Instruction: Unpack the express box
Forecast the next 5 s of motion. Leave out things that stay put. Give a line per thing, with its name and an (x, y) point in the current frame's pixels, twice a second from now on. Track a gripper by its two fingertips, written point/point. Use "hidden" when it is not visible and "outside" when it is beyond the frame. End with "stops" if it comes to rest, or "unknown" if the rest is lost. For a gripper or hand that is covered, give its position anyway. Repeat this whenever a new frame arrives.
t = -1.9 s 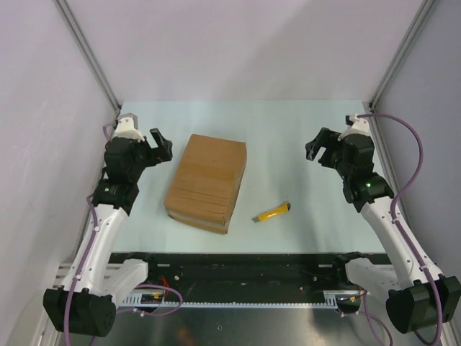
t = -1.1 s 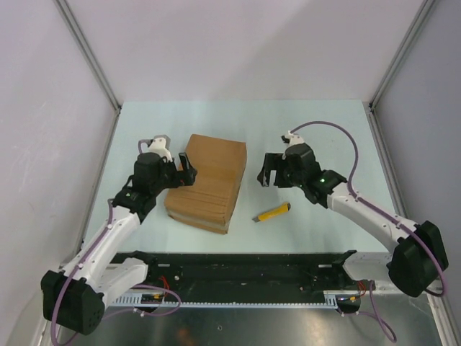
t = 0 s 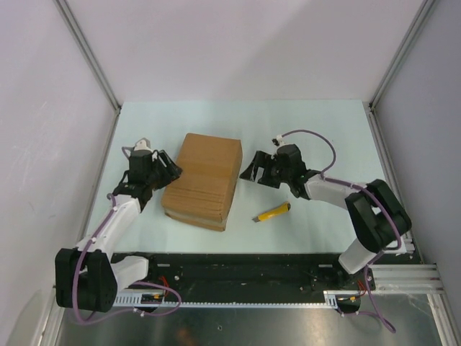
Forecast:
brown cardboard box: (202, 182) (198, 181) (199, 180) (209, 176) (219, 178) (229, 180) (234, 183) (230, 188) (232, 191) (239, 185) (234, 185)
yellow utility knife: (272, 212) (272, 212) (272, 212) (272, 212) (287, 208) (302, 204) (312, 202) stops
robot's left gripper: (167, 178)/(180, 170) (165, 177)/(178, 169) (169, 173)/(182, 165) (181, 169)/(194, 161) (217, 191)/(229, 184) (219, 204)/(231, 198) (189, 183)/(204, 178) (181, 175)/(197, 168) (179, 148)/(194, 142) (190, 159)/(205, 154) (191, 174)/(208, 170)
robot's right gripper: (240, 176)/(256, 181) (225, 177)/(238, 182) (222, 174)/(233, 179) (227, 167)/(241, 171) (232, 142)/(251, 143) (216, 150)/(235, 148) (208, 166)/(226, 161) (205, 177)/(222, 172) (210, 179)/(225, 174) (220, 173)/(237, 168) (246, 159)/(263, 156)

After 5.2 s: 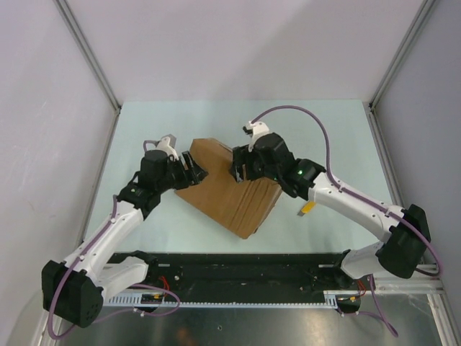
brown cardboard box: (229, 187) (226, 193) (222, 193) (213, 191) stops
robot's left gripper: (192, 176)/(207, 173) (187, 190)/(194, 188) (186, 191)/(191, 189) (181, 186)/(191, 180) (175, 167)/(191, 160) (182, 170)/(195, 164) (183, 169)/(195, 164) (182, 167)/(195, 162) (201, 139)/(211, 137) (224, 143)/(231, 140) (225, 150)/(232, 148)
robot's right gripper: (230, 171)/(246, 165) (220, 181)/(236, 174) (209, 195)/(224, 183) (189, 201)/(203, 189) (189, 199)/(203, 187) (191, 197)/(207, 184) (227, 169)/(245, 163) (226, 175)/(236, 172) (227, 174)/(232, 173) (227, 173)/(228, 173) (241, 170)/(252, 170)

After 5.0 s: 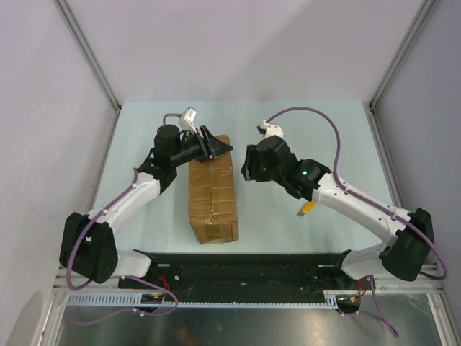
brown cardboard box: (212, 190) (212, 190) (212, 190) (212, 190) (212, 190) (211, 190) (212, 189) (214, 189) (219, 189) (226, 189) (223, 189)
yellow utility knife: (312, 202) (312, 202) (312, 202) (311, 202) (302, 195) (271, 169) (256, 175) (244, 181) (241, 185) (238, 190) (234, 195)
robot's left gripper: (225, 149)/(232, 148) (225, 150)/(232, 148) (225, 150)/(231, 149) (224, 151)/(231, 149) (225, 151)/(233, 150) (224, 152)/(234, 151) (226, 156)/(236, 161) (227, 166)/(234, 175) (229, 171)/(233, 183) (226, 168)/(228, 183) (228, 173)/(227, 188)
robot's right gripper: (243, 169)/(255, 169) (301, 189)/(320, 196) (310, 196)/(324, 203) (308, 197)/(319, 204) (304, 195)/(307, 197) (268, 163)/(269, 164) (252, 167)/(252, 168) (242, 176)/(242, 177) (237, 182)/(237, 184) (234, 188)/(235, 191) (230, 192)/(230, 194)

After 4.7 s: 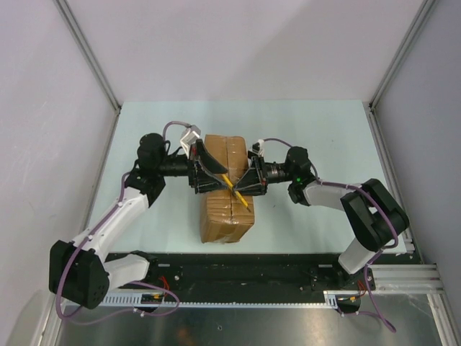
brown cardboard box: (227, 189) (220, 189) (220, 189) (214, 189) (211, 190) (210, 190) (220, 189) (227, 188) stops
yellow utility knife: (236, 192) (231, 197) (235, 197) (240, 193) (238, 184) (231, 165) (233, 160) (233, 156) (233, 152) (237, 148) (244, 148)
robot's left gripper: (227, 172)/(228, 186) (228, 177)/(227, 189) (223, 187)/(222, 190) (223, 189)/(223, 190) (220, 184)/(220, 184) (216, 171)/(217, 171) (219, 168)/(219, 168) (220, 167)/(220, 167) (221, 166)/(221, 166) (222, 165)/(228, 163) (224, 158)/(230, 164)
robot's right gripper: (233, 190)/(233, 193) (229, 195)/(228, 197) (230, 195)/(230, 198) (232, 180)/(230, 194) (251, 154)/(252, 164) (255, 159)/(265, 169) (243, 161)/(250, 168) (233, 154)/(239, 159) (231, 153)/(233, 154) (231, 150)/(231, 151) (242, 148)/(242, 148)

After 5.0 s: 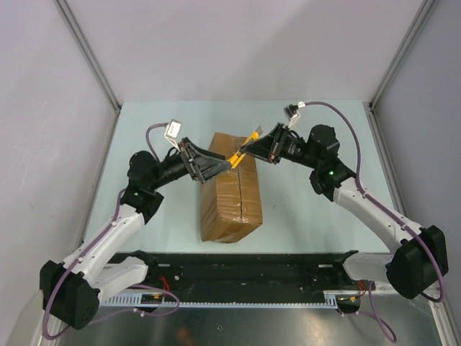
yellow utility knife: (244, 149) (243, 163) (242, 162) (232, 138) (224, 119) (222, 116) (222, 117) (224, 124) (226, 148) (224, 164) (223, 162)
robot's left gripper: (225, 157)/(230, 164) (232, 161)/(232, 174) (243, 174)/(243, 177) (241, 153)/(241, 153) (228, 125)/(228, 125) (231, 127)/(231, 127) (232, 130)/(232, 130) (222, 125)/(228, 136) (209, 122)/(209, 138) (214, 143)/(213, 148) (214, 151)/(214, 151)
robot's right gripper: (242, 149)/(242, 149) (243, 163)/(243, 163) (240, 164)/(240, 164) (239, 156)/(243, 151) (230, 154)/(232, 147) (224, 148)/(225, 143) (220, 145)/(221, 143) (223, 150)/(223, 149) (233, 175)/(233, 175) (234, 189)/(234, 189) (233, 192)/(234, 181)

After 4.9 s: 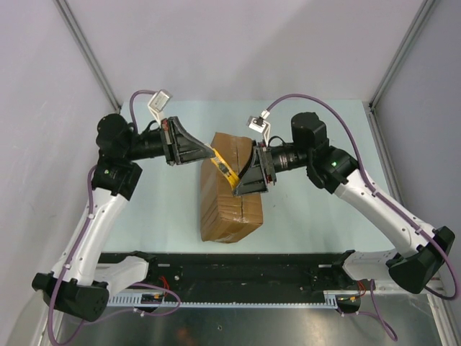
yellow utility knife: (224, 168) (216, 120) (222, 88) (236, 86) (230, 89) (228, 92) (227, 98) (234, 114) (242, 130) (244, 137) (245, 139)
robot's left gripper: (215, 153)/(215, 153) (199, 111)/(199, 111) (200, 75)/(200, 75) (211, 85)/(211, 85) (205, 90)/(205, 90) (203, 93)/(203, 93) (200, 96)/(203, 99) (198, 97)/(214, 117) (211, 125)/(220, 150) (231, 143)/(231, 158) (230, 150)/(230, 151)
robot's right gripper: (233, 193)/(234, 184) (234, 141)/(238, 131) (231, 103)/(224, 93) (231, 94)/(227, 86) (222, 91)/(221, 86) (220, 91)/(219, 89) (218, 93)/(218, 93) (232, 99)/(233, 99) (239, 127)/(239, 126) (234, 142)/(234, 140) (237, 144)/(237, 143)

